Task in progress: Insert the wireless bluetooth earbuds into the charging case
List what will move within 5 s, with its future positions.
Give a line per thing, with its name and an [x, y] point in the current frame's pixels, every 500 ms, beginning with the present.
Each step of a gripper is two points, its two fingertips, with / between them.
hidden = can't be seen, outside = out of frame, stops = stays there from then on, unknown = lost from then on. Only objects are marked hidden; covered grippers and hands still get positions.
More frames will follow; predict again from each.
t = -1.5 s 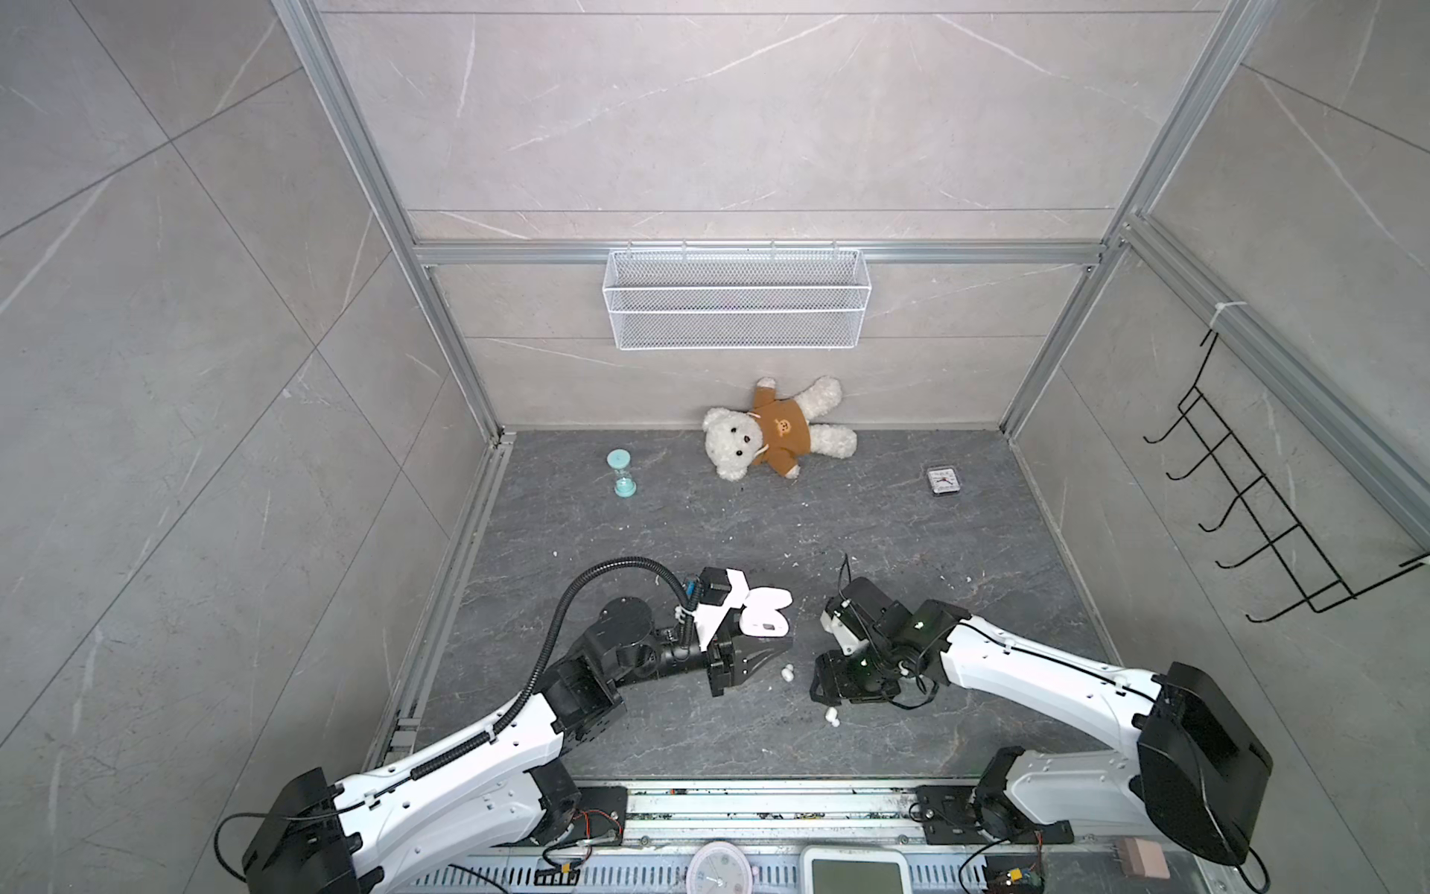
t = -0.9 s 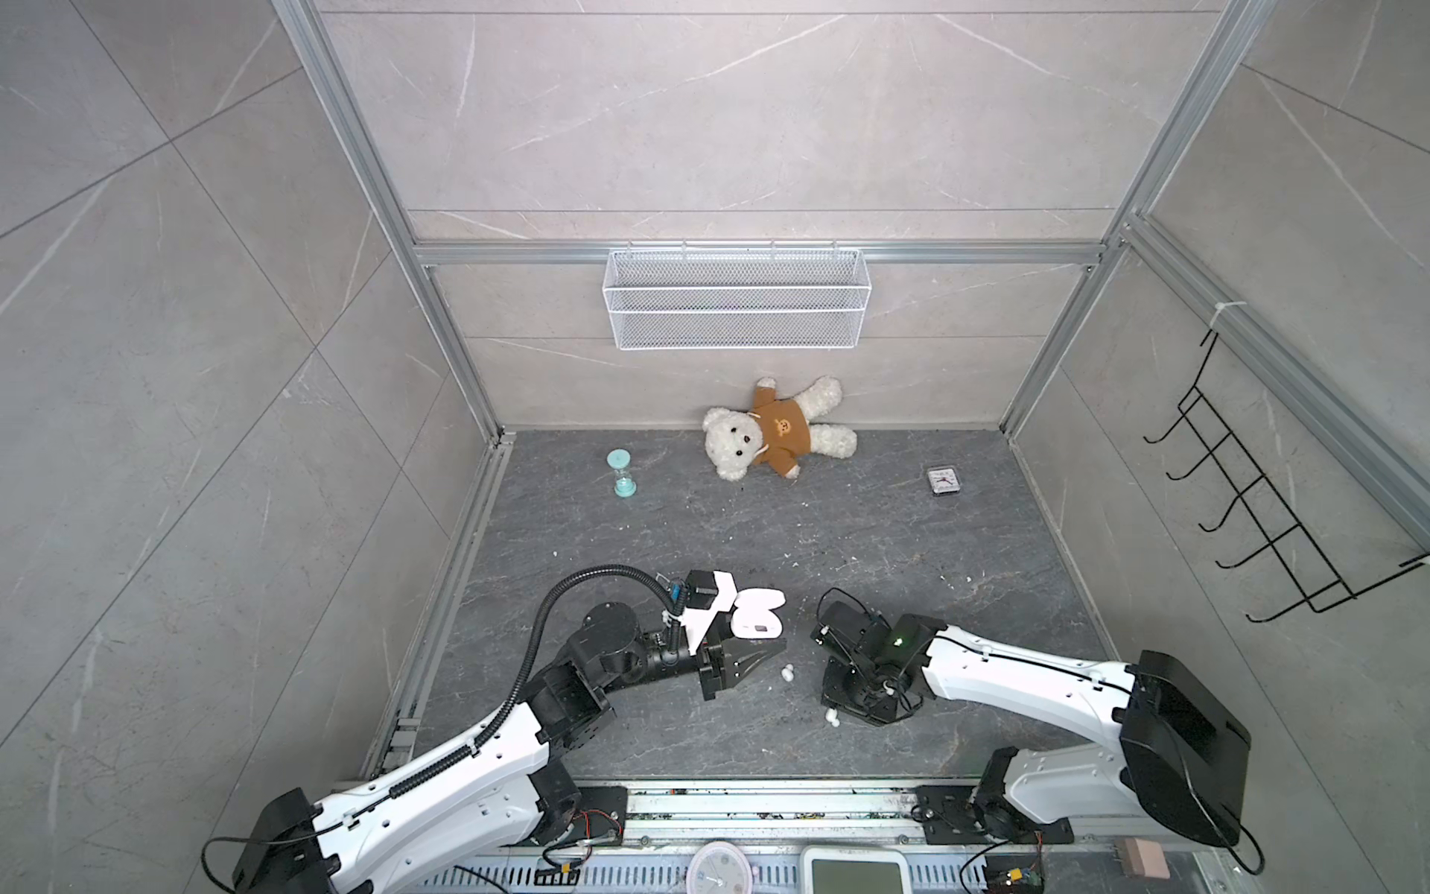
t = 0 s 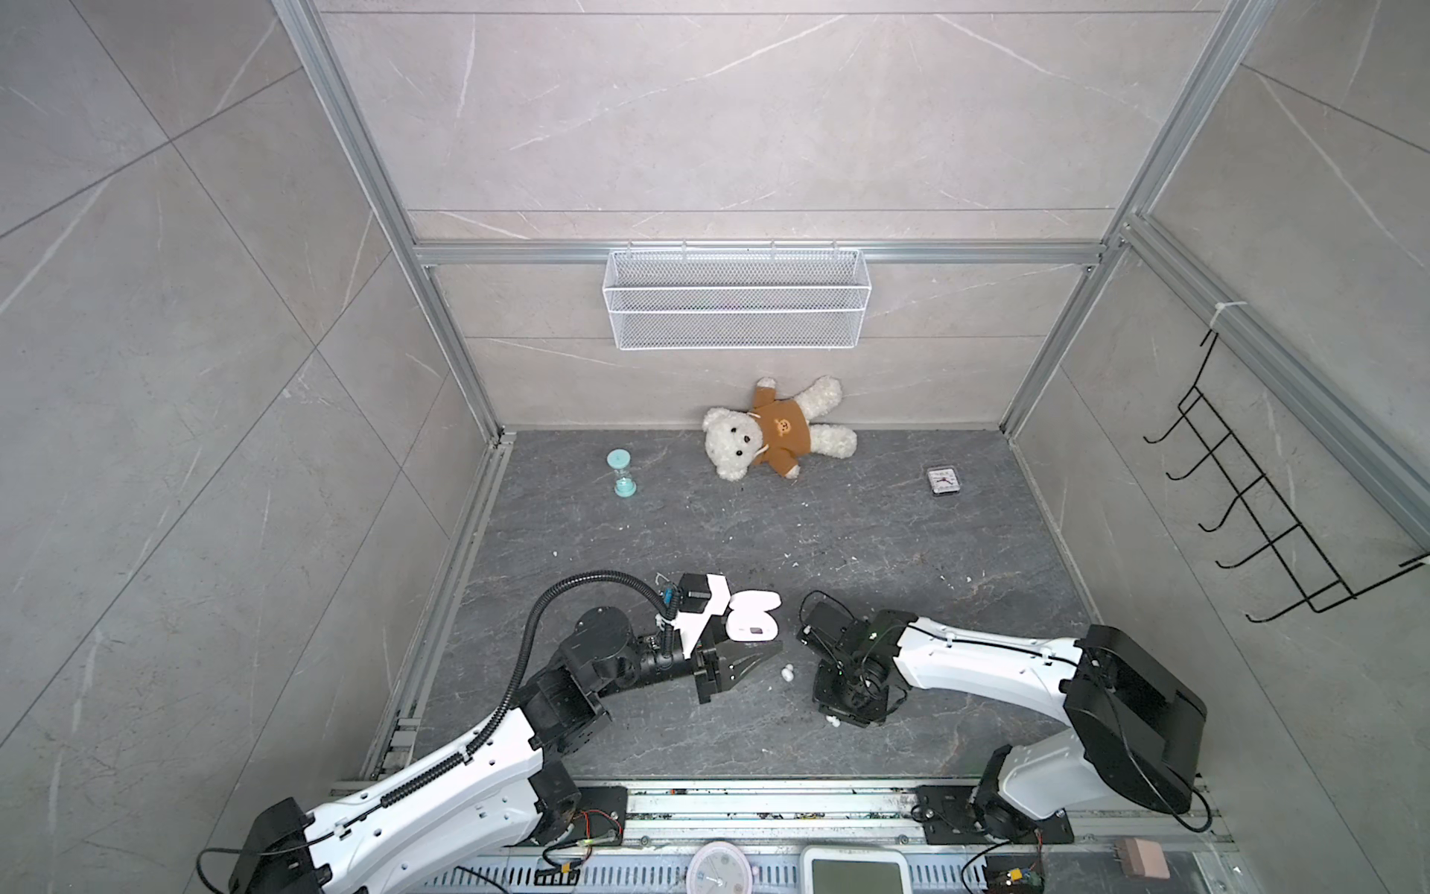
white charging case: [753, 615] [753, 615] [753, 615] [764, 598] [790, 561] [823, 525] [834, 528] stops
white earbud: [831, 715] [831, 715] [831, 715] [836, 681] [855, 613] [883, 553] [860, 537] [849, 537] [846, 539] stops
left gripper: [780, 646]/[771, 630] [780, 646]/[771, 630] [780, 646]/[771, 630] [791, 628]/[782, 612] [818, 590]/[808, 576] [851, 557]/[841, 543] [861, 565]/[850, 550] [864, 572]/[853, 555] stops
right gripper: [822, 713]/[840, 722] [823, 713]/[839, 721] [824, 713]/[838, 720] [830, 676]/[841, 684] [851, 605]/[859, 615] [877, 542]/[883, 554] [855, 527]/[860, 537] [846, 529]/[851, 538] stops

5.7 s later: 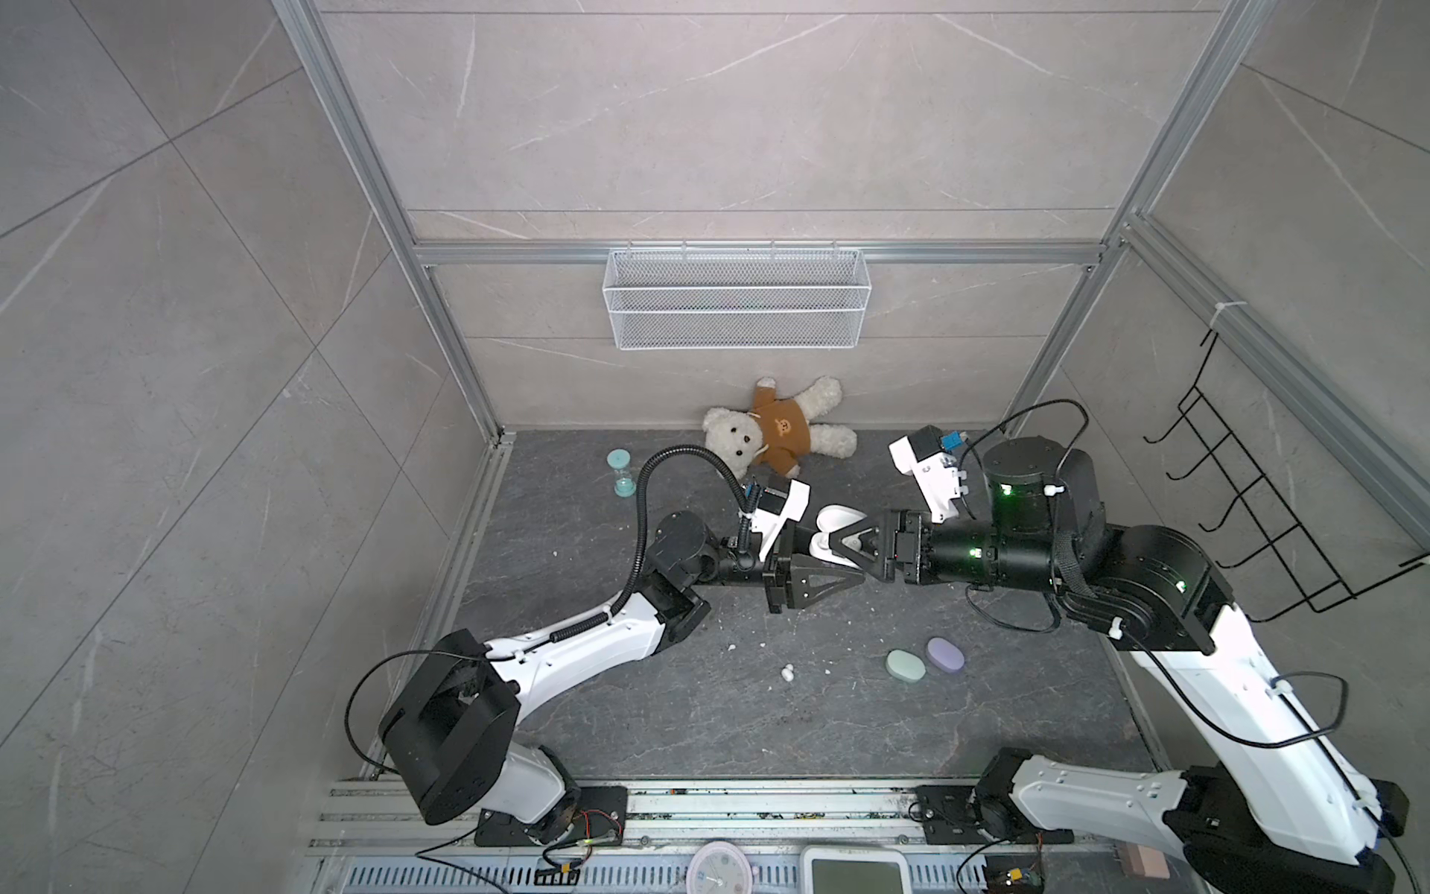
white charging case: [838, 534] [833, 539] [804, 561] [774, 583] [746, 603] stops
white earbud: [831, 545] [827, 550] [799, 573] [771, 596] [744, 617] stops
left gripper: [865, 577]/[854, 559] [860, 581]/[849, 563] [832, 601]/[820, 584] [803, 621]/[792, 605] [775, 639]/[764, 624] [771, 641]/[762, 624] stops
right gripper: [829, 536]/[833, 550] [829, 539]/[833, 550] [817, 583]/[825, 594] [805, 626]/[816, 638] [786, 666]/[800, 677] [771, 670]/[796, 679] [766, 670]/[791, 679] [766, 667]/[787, 675] [765, 663]/[783, 670] stops

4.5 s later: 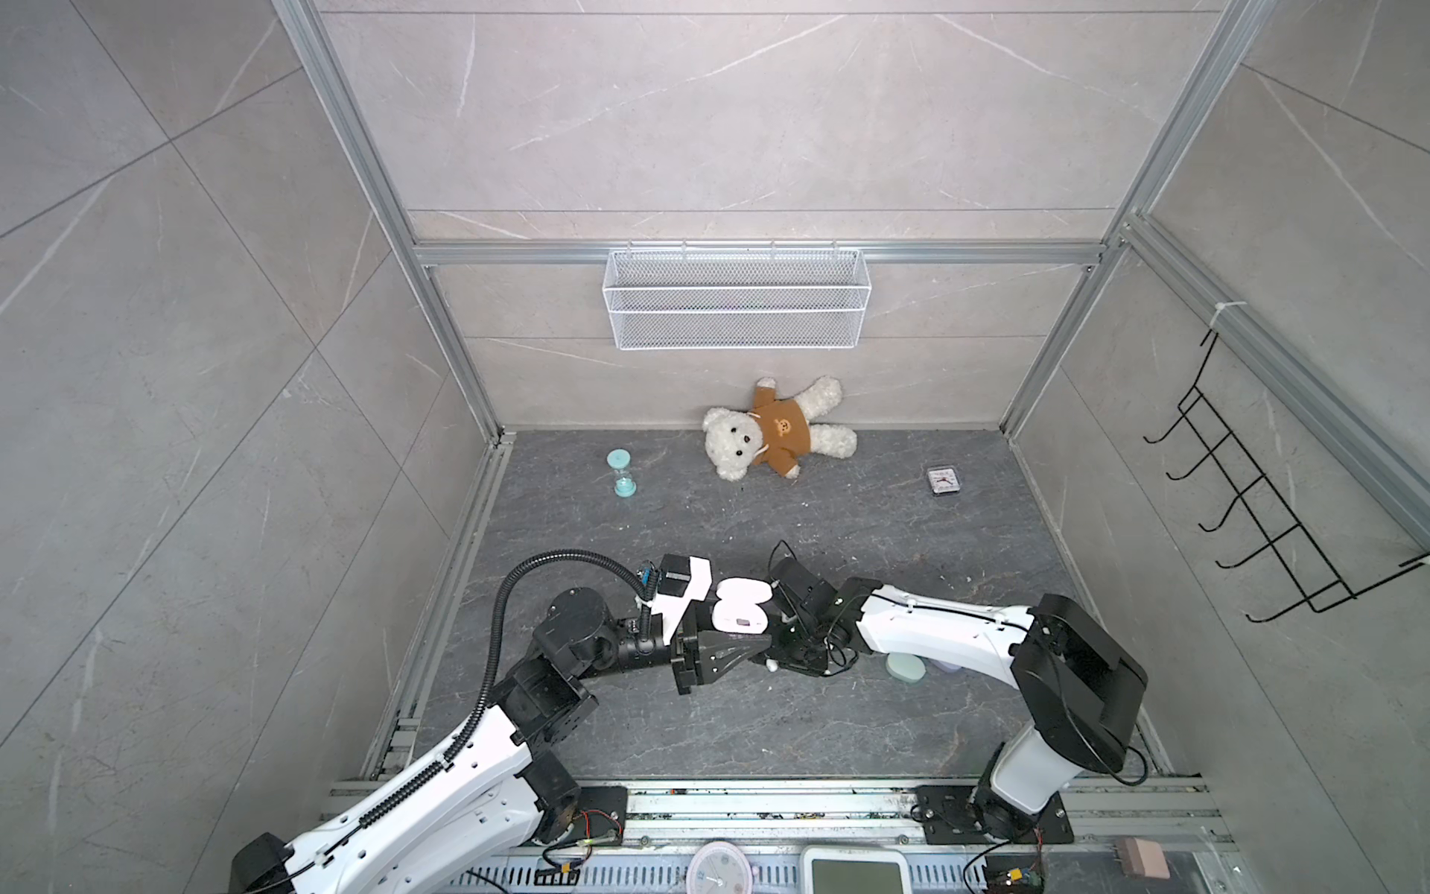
white charging case: [742, 606] [739, 607] [737, 608] [737, 608] [729, 613] [720, 617] [715, 619] [713, 619] [707, 621] stops
white earbud: [740, 619] [736, 621] [735, 621] [735, 622] [726, 627] [717, 630] [711, 633] [709, 633] [703, 634] stops
left gripper: [769, 644]/[760, 626] [765, 647]/[756, 629] [764, 648]/[755, 630] [764, 648]/[755, 630] [758, 651]/[749, 633] [749, 653]/[740, 635] [744, 655]/[735, 637] [744, 653]/[735, 637] [740, 654]/[730, 639] stops
right gripper: [764, 659]/[780, 666] [759, 659]/[775, 668] [750, 657]/[765, 665] [739, 657]/[757, 663] [736, 677]/[754, 677] [741, 676]/[757, 676] [744, 673]/[760, 673] [744, 664]/[760, 664] [740, 649]/[758, 651] stops

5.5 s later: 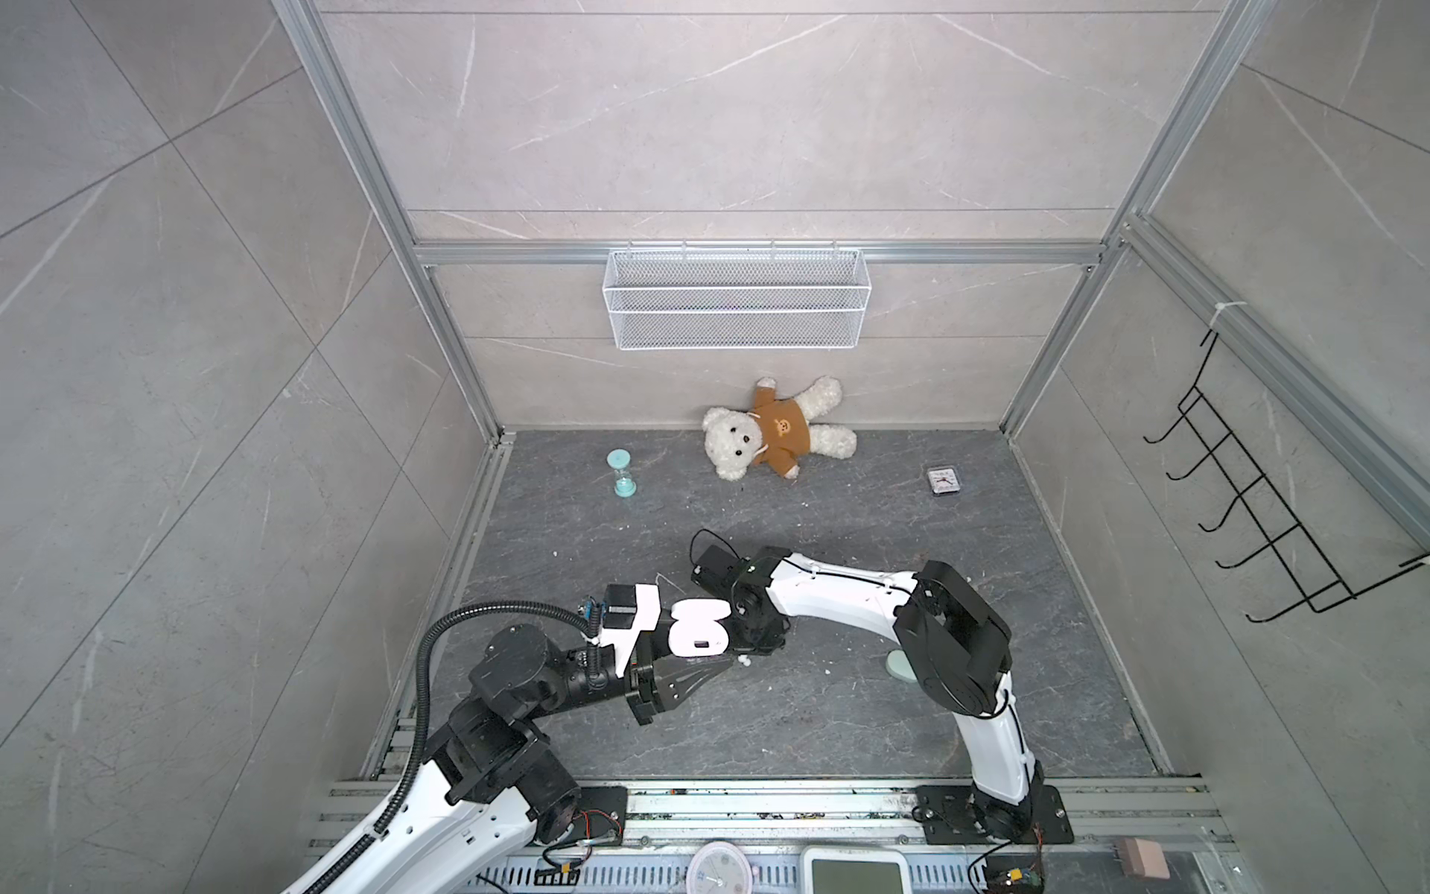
white charging case: [699, 626] [699, 626] [700, 625] [705, 622] [722, 611] [760, 576] [788, 538] [802, 519] stops
white earbud: [695, 639] [695, 639] [696, 639] [701, 635] [718, 624] [756, 587] [783, 549] [796, 531] stops
white earbud: [744, 659] [744, 659] [745, 659] [752, 659] hidden [833, 577] [850, 548] [842, 524] [809, 521] [793, 523] hidden
left gripper: [733, 659]/[722, 644] [733, 659]/[722, 644] [734, 659]/[723, 643] [739, 655]/[727, 640] [754, 644]/[743, 628] [791, 606]/[780, 592] [818, 568]/[807, 555] [832, 551]/[820, 537] stops
right gripper: [735, 653]/[753, 655] [737, 655]/[753, 657] [739, 655]/[754, 657] [745, 655]/[759, 657] [771, 632]/[781, 636] [819, 579]/[828, 587] [846, 538]/[853, 548] [839, 513]/[846, 524] [807, 513]/[812, 523] [791, 516]/[796, 525] [789, 516]/[794, 525]

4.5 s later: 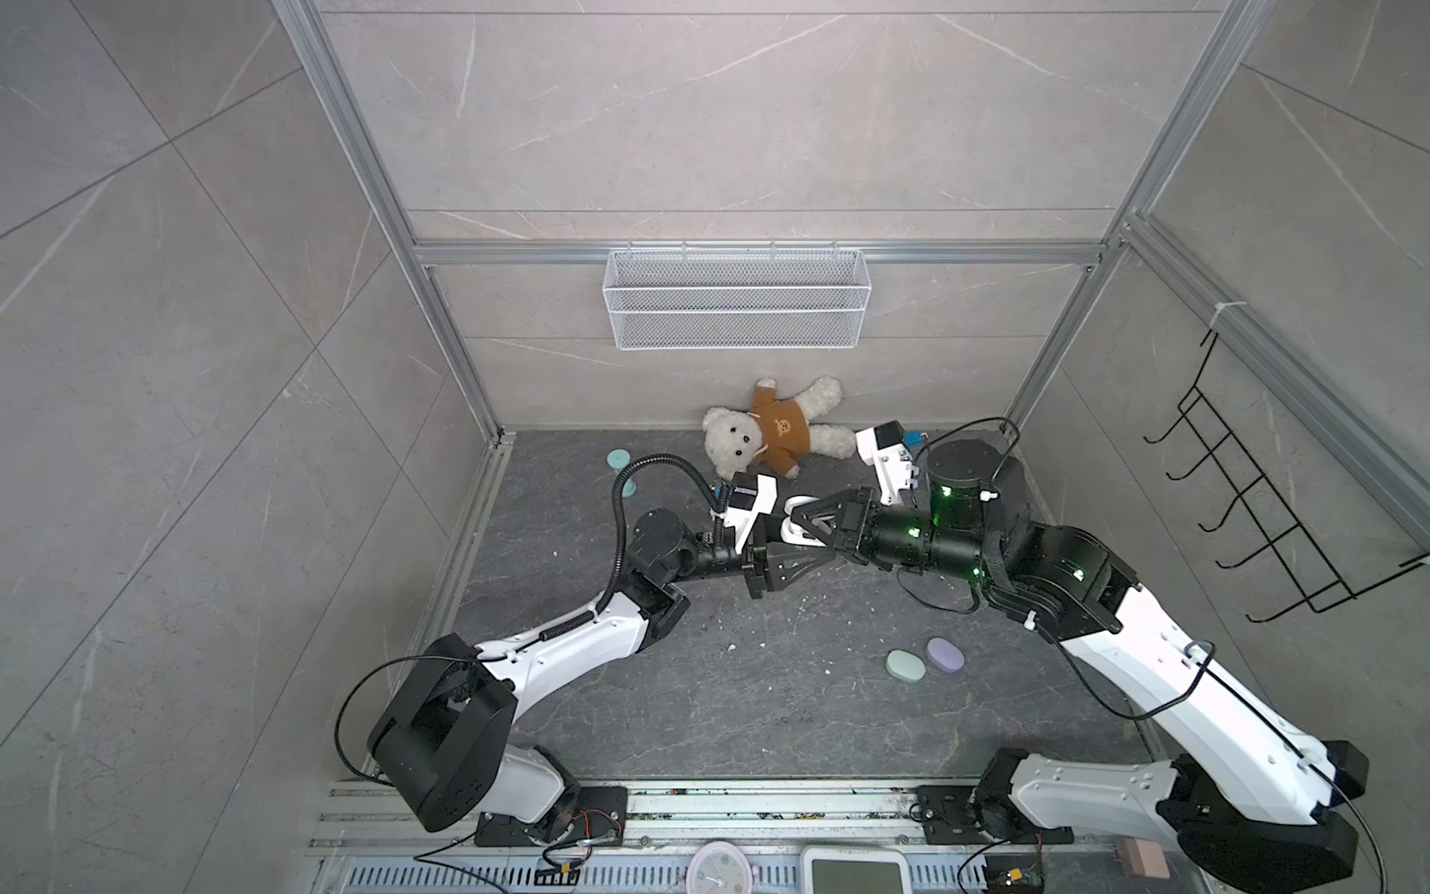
white charging case: [807, 521] [808, 522] [809, 523] [809, 524] [808, 526] [805, 528] [802, 531] [802, 535] [804, 547] [807, 565] [809, 579]
white earbud: [793, 523] hidden hidden hidden hidden [810, 542] [809, 544] [809, 548] hidden hidden hidden
left gripper: [836, 554]/[825, 539] [837, 556]/[826, 540] [838, 557]/[827, 541] [838, 558]/[827, 542] [838, 560]/[826, 544] [836, 562]/[824, 546] [833, 565]/[822, 549] [830, 568]/[820, 553] [830, 578]/[821, 562] [832, 592]/[823, 575] [834, 603]/[825, 586]
right gripper: [791, 516]/[796, 525] [789, 516]/[794, 525] [789, 516]/[793, 525] [790, 518]/[795, 528] [792, 518]/[797, 529] [802, 516]/[807, 526] [813, 511]/[819, 520] [805, 500]/[815, 513] [802, 509]/[816, 522] [801, 530]/[821, 544] [800, 549]/[824, 563]

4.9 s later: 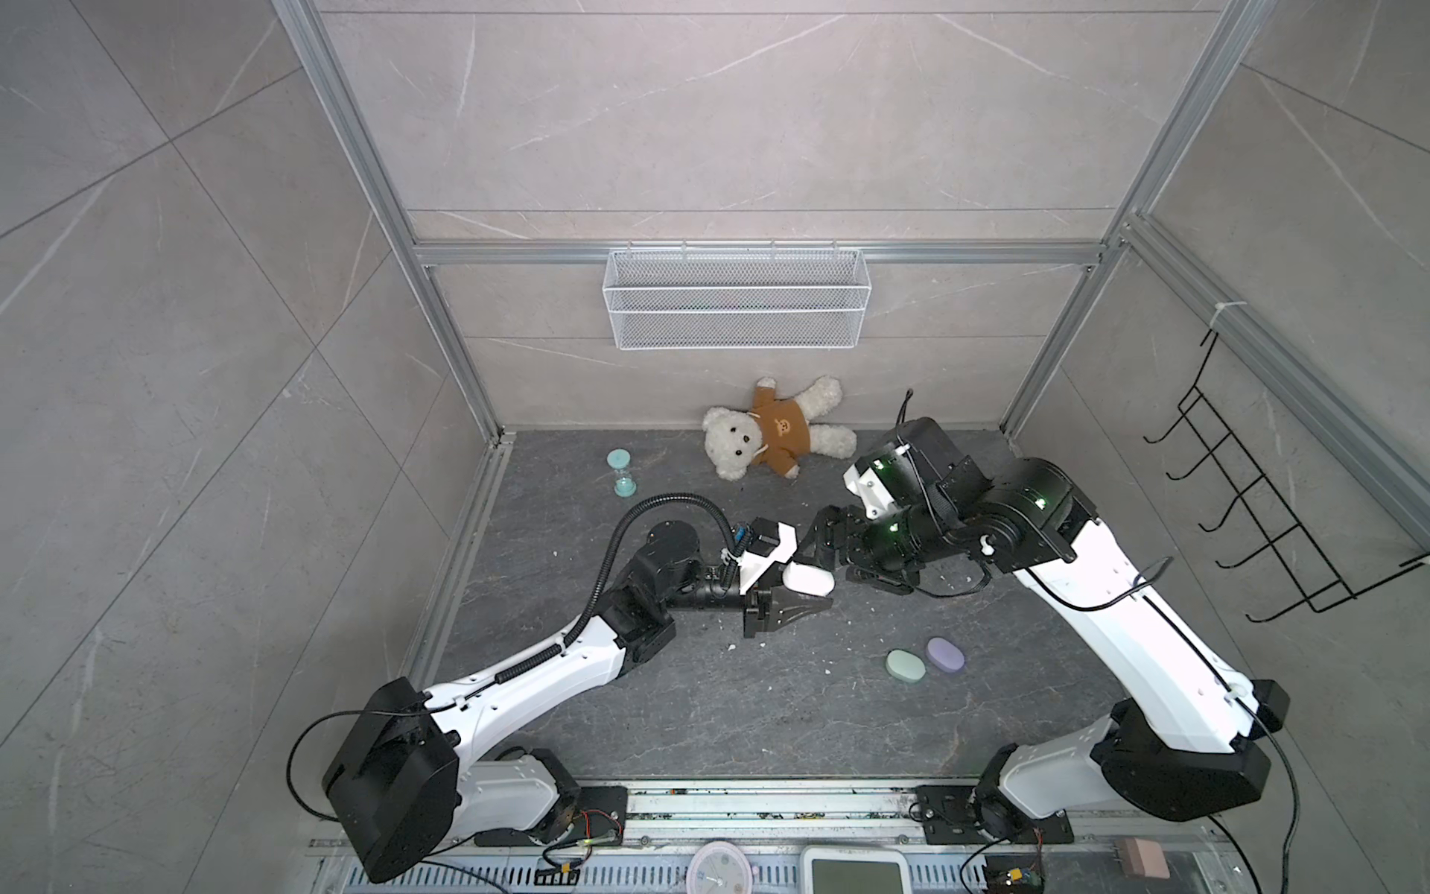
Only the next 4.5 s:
white charging case: [809, 579] [810, 580] [811, 581] [818, 595] [829, 617] [836, 635] stops
left gripper: [833, 603]/[825, 586] [834, 603]/[825, 586] [835, 603]/[826, 586] [819, 604]/[808, 592] [791, 605]/[778, 602] [762, 599]/[746, 603] [709, 573]/[694, 580] [641, 559]/[630, 565] [606, 563]/[597, 565] [605, 561]/[597, 565]
right gripper: [800, 548]/[825, 561] [799, 555]/[823, 570] [798, 562]/[821, 580] [804, 582]/[827, 597] [814, 610]/[838, 621] [820, 633]/[847, 639] [818, 628]/[857, 633] [856, 583]/[886, 590] [900, 583]/[927, 592] [900, 572]/[927, 583]

